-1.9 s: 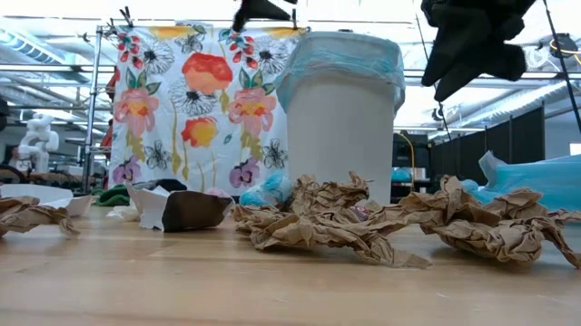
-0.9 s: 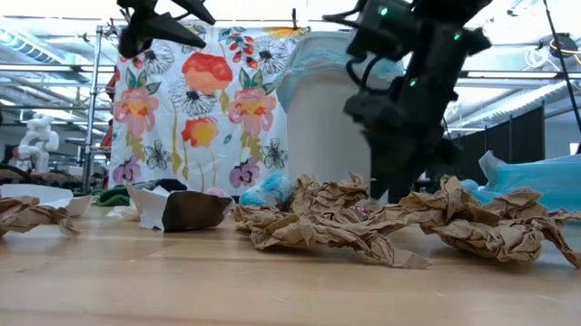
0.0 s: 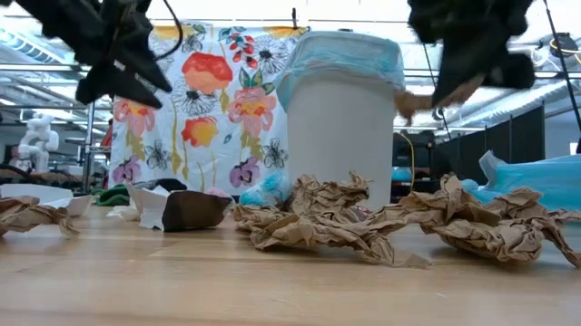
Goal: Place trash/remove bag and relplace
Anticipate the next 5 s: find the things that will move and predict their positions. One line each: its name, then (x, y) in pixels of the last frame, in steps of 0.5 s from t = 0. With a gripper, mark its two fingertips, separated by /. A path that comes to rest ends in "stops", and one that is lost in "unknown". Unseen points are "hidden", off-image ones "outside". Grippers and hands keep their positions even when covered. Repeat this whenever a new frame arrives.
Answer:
small brown paper scrap: (434, 98) hidden hidden (356, 10) hidden hidden hidden hidden hidden hidden hidden
robot's left gripper: (161, 107)/(170, 92) (178, 142)/(186, 130) (199, 164)/(206, 153) (203, 164)/(209, 154) (202, 164)/(209, 154) (200, 184)/(206, 177) (191, 207)/(195, 206) (206, 153)/(206, 153) (230, 39)/(230, 39) (290, 1)/(290, 1) (326, 36)/(330, 28)
robot's right gripper: (441, 105)/(441, 105) outside outside (347, 28)/(353, 33) (368, 25)/(380, 35) (395, 1)/(408, 14) outside/(408, 10) (415, 5)/(429, 17) (439, 6)/(455, 17) (419, 71)/(439, 88) (400, 65)/(418, 87)

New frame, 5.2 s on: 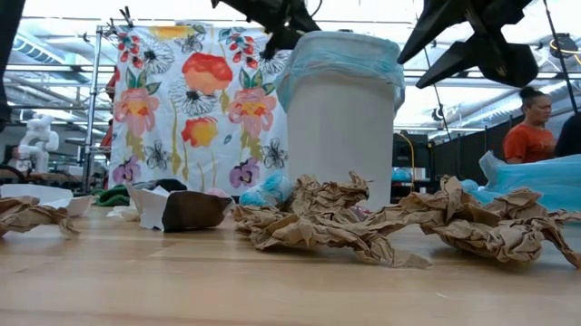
crumpled brown paper: (320, 199) (320, 199) (320, 199) (307, 188) (294, 176) (283, 134) hidden (315, 5) hidden hidden hidden
blue plastic wad: (267, 195) (267, 195) (267, 195) (242, 199) (217, 203) (179, 207) (169, 207) stops
brown and white paper carton: (180, 209) (180, 209) (180, 209) (167, 209) (155, 209) (122, 209) (100, 209) stops
robot's left gripper: (317, 46)/(323, 34) (267, 28)/(270, 12) (206, 73)/(212, 54) (169, 100)/(173, 81) (154, 88)/(154, 69) (143, 97)/(143, 80) (141, 103)/(140, 86) (145, 103)/(144, 87) (156, 107)/(160, 94) (139, 111)/(142, 93) (165, 136)/(169, 120)
robot's right gripper: (400, 65)/(417, 87) (409, 74)/(420, 93) (385, 104)/(394, 128) (330, 151)/(348, 175) (284, 216)/(290, 220) (319, 94)/(319, 94) outside (329, 19)/(329, 19) (327, 37)/(335, 42) (346, 11)/(357, 22) outside

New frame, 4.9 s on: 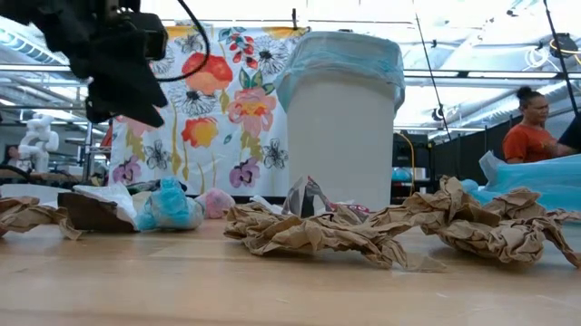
pink crumpled wad: (215, 203) (215, 203) (215, 194) (217, 139) (256, 29) (304, 6) hidden hidden hidden hidden hidden
robot's left gripper: (160, 126)/(163, 109) (200, 165)/(209, 154) (210, 217)/(221, 213) (228, 159)/(229, 159) (263, 14)/(263, 14) outside (316, 40)/(326, 31) (270, 14)/outside (125, 48)/(131, 30) outside outside
robot's right gripper: outside outside outside outside (571, 75)/outside (542, 103)/(560, 125) (503, 98)/(518, 119) (451, 114)/(466, 129) (433, 122)/(447, 135) (424, 116)/(438, 130) (428, 117)/(442, 131)

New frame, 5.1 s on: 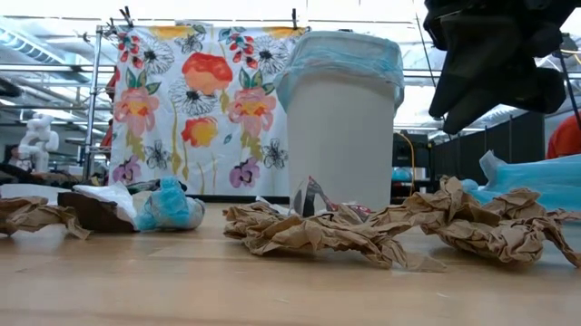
pale pink wad: hidden hidden (2, 54) (174, 3) (278, 13) (320, 21) hidden hidden hidden hidden hidden
blue plastic wad: (169, 207) (169, 207) (169, 207) (169, 207) (169, 207) (169, 207) (169, 207) (169, 207) (169, 207) (169, 207) (186, 206)
robot's left gripper: outside outside outside (164, 10)/(164, 10) (267, 22)/(267, 22) (324, 32)/(326, 29) (310, 53)/(316, 44) (264, 3)/outside (187, 41)/(187, 32) (177, 164)/(177, 157) (172, 239)/(173, 238)
robot's right gripper: (432, 118)/(445, 133) (432, 117)/(445, 132) (432, 115)/(445, 131) (430, 115)/(443, 130) (422, 108)/(436, 125) (414, 106)/(430, 123) (407, 112)/(423, 127) (410, 114)/(425, 129) stops

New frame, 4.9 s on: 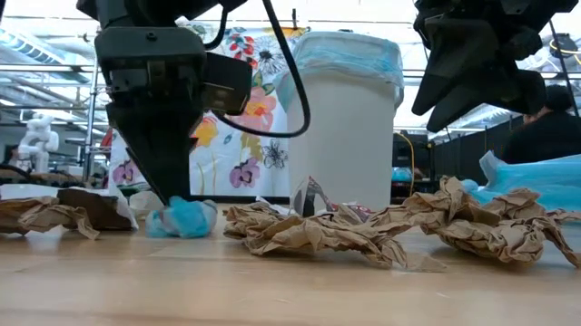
blue plastic wad: (182, 218) (200, 156) (261, 1) hidden hidden hidden hidden hidden hidden hidden hidden
red and silver wrapper: (329, 202) (329, 202) (329, 202) (329, 202) (329, 202) (329, 202) (329, 202) (329, 202) (329, 202) (333, 186) (341, 100)
robot's left gripper: (169, 231)/(169, 229) (193, 158)/(193, 158) outside (309, 7)/(309, 7) (318, 42)/(324, 34) (282, 25)/(284, 13) (216, 47)/(218, 32) (154, 97)/(156, 85) (137, 102)/(136, 92) stops
robot's right gripper: (415, 115)/(428, 130) (414, 115)/(428, 130) (412, 113)/(426, 128) (407, 111)/(422, 127) (391, 117)/(408, 132) (388, 118)/(405, 132) (358, 84)/(371, 103) (316, 112)/(333, 130) (299, 140)/(320, 146) (327, 201)/(337, 201) (338, 78)/(338, 78)

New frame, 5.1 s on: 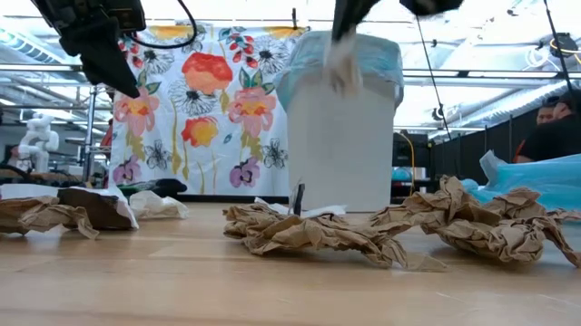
red and silver wrapper: (343, 65) hidden (323, 36) hidden hidden hidden hidden hidden hidden hidden hidden
white and black wrapper: (300, 206) (300, 206) (300, 206) (300, 206) (300, 206) (301, 207) (304, 207) (300, 206) (300, 206) (286, 208) (277, 209)
robot's left gripper: (138, 100)/(136, 90) (153, 100)/(151, 91) (153, 101)/(151, 92) (153, 101)/(151, 93) (155, 101)/(153, 93) (154, 101)/(152, 93) stops
robot's right gripper: (339, 45)/(339, 45) outside (320, 21)/(325, 23) (341, 3)/(356, 12) outside/(358, 4) (297, 119)/(323, 127) (283, 169)/(302, 175) (280, 155)/(280, 156) (296, 140)/(303, 142) (288, 176)/(314, 181) (268, 172)/(269, 172)

